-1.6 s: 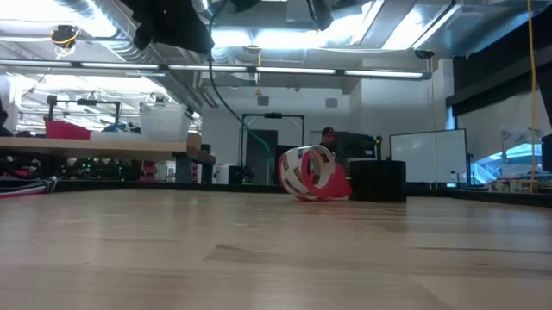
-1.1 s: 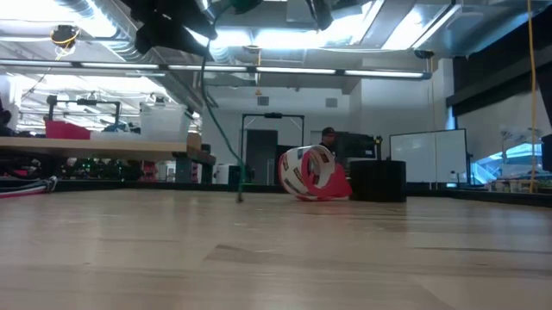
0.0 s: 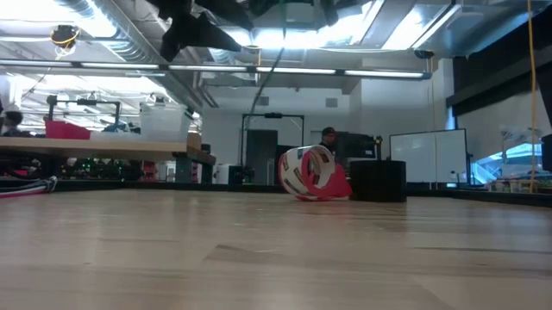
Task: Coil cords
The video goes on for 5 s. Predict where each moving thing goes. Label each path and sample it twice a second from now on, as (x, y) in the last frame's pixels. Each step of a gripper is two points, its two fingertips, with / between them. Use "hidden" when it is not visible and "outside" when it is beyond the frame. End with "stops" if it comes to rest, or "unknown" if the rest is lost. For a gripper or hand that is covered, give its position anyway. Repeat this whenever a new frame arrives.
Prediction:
green cord spool with loose end: (264, 3) (270, 1) (274, 0) (273, 0) (255, 1) (240, 13) (226, 28) (230, 47) (223, 26) (225, 13) (223, 12)
robot's left gripper: (241, 47)/(251, 29) (265, 59)/(277, 47) (271, 65)/(285, 53) (280, 68)/(283, 66) (247, 99)/(248, 99) (193, 69)/(193, 69) (208, 30)/(208, 30) (223, 15)/(223, 15) (246, 21)/(246, 21) (244, 36)/(244, 36) (221, 59)/(222, 59)
robot's right gripper: (269, 3)/(269, 4) outside outside outside outside (270, 11)/(270, 11) (251, 42)/(251, 43) (256, 61)/(256, 61) (244, 39)/(244, 39) (238, 25)/(238, 25) (244, 22)/(244, 22)

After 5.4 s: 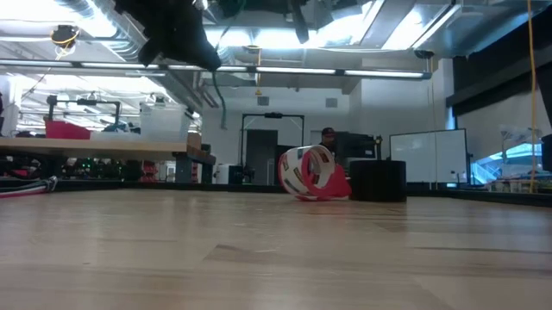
green cord spool with loose end: (229, 3) (241, 2) (250, 2) (250, 2) (256, 2) hidden hidden hidden hidden hidden (252, 3)
robot's left gripper: (216, 67)/(220, 65) (206, 79)/(210, 76) (207, 79)/(211, 76) (218, 95)/(228, 83) (269, 84)/(283, 68) (275, 63)/(290, 50) (282, 53)/(297, 39) (279, 58)/(294, 45) (280, 55)/(291, 45) (280, 59)/(281, 59) (247, 60)/(247, 60)
robot's right gripper: (245, 8)/(245, 8) (255, 3)/(255, 3) (260, 4)/(260, 5) (260, 5)/(260, 5) (265, 11)/(265, 11) outside/(266, 0) (269, 1)/(269, 2) outside outside outside outside

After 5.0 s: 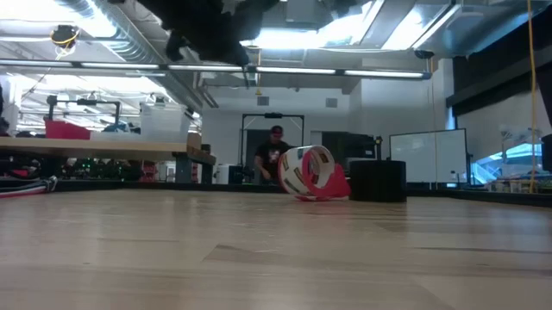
green cord spool with loose end: (252, 3) (268, 14) (257, 33) (254, 44) (250, 55) (247, 65) (242, 57) (234, 50) (233, 49) (230, 42) (226, 33)
robot's left gripper: (247, 60)/(247, 60) (233, 44)/(233, 44) (249, 41)/(249, 41) (261, 35)/(261, 35) (235, 48)/(235, 48) (229, 31)/(229, 31) (237, 18)/(237, 18) (240, 12)/(240, 12) (241, 11)/(242, 11) (248, 8)/(252, 0) (252, 2)/outside
robot's right gripper: outside (290, 18)/(290, 18) (280, 45)/(280, 45) (263, 70)/(263, 70) (274, 85)/(274, 85) (269, 78)/(269, 79) (264, 75)/(264, 75) (257, 65)/(257, 65) (255, 64)/(255, 64) (253, 61)/(254, 61) (247, 45)/(248, 46)

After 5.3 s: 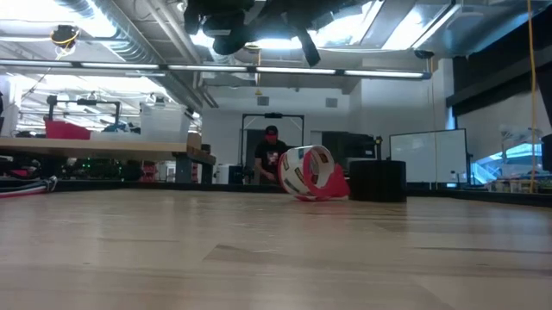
green cord spool with loose end: (223, 27) (220, 13) (221, 13) (223, 14) (226, 3) (226, 3) (226, 3) (227, 3) (227, 3) (224, 3) (220, 3)
robot's left gripper: (253, 4)/outside (245, 20)/outside (232, 42)/(239, 21) (236, 34)/(243, 15) (253, 16)/outside (238, 13)/(251, 0) (238, 2)/outside outside outside outside outside
robot's right gripper: (246, 41)/(246, 41) (245, 31)/(245, 31) (245, 33)/(245, 34) (247, 34)/(247, 34) (247, 16)/(247, 16) (247, 17)/(247, 17) (246, 15)/(246, 15) (246, 15)/(246, 15) (245, 15)/(245, 15) (243, 13)/(243, 13) (240, 10)/(240, 10)

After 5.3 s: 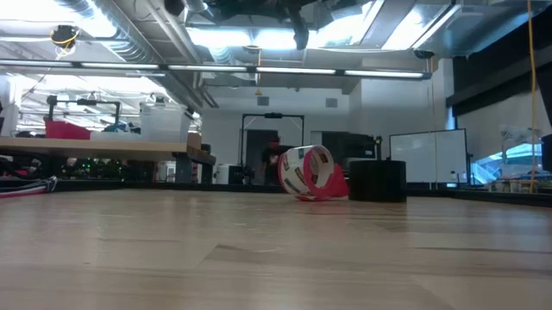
green cord spool with loose end: (218, 3) (214, 3) (215, 2) (212, 2) (221, 1) (229, 1) (231, 1) (234, 3) (242, 7) (251, 11) (260, 15)
robot's left gripper: outside outside outside outside outside outside (226, 8)/(226, 8) (225, 9)/(226, 8) (229, 6)/(231, 5) (229, 9)/(231, 8) (232, 35)/(238, 28)
robot's right gripper: (240, 10)/(240, 11) (238, 15)/(238, 15) (233, 3)/(233, 4) outside/(232, 0) outside outside (250, 3)/(250, 3) (258, 10)/(258, 10) (277, 31)/(277, 31) (279, 34)/(279, 34) (281, 37)/(281, 37)

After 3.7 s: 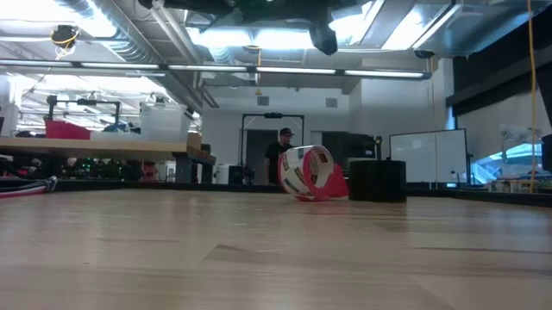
green cord spool with loose end: (236, 4) (245, 8) (254, 12) (263, 16) (256, 11) (249, 7) (241, 2) (241, 2) (241, 3) (241, 6) (247, 8)
robot's left gripper: (225, 9)/(227, 8) (229, 7)/(231, 6) (230, 11)/(232, 9) (235, 51)/(244, 34) (246, 34)/(257, 9) (268, 25)/(280, 3) (271, 25)/(285, 5) (276, 18)/(280, 13) (274, 18)/(274, 17) (243, 36)/(243, 36) (241, 37)/(241, 37)
robot's right gripper: (266, 19)/(266, 19) (278, 30)/(278, 31) (280, 37)/(280, 37) (279, 40)/(279, 40) (266, 30)/(266, 30) (259, 11)/(259, 11) (258, 10)/(258, 10) (258, 11)/(258, 11) (259, 18)/(259, 18) (260, 18)/(260, 18) (270, 21)/(270, 21)

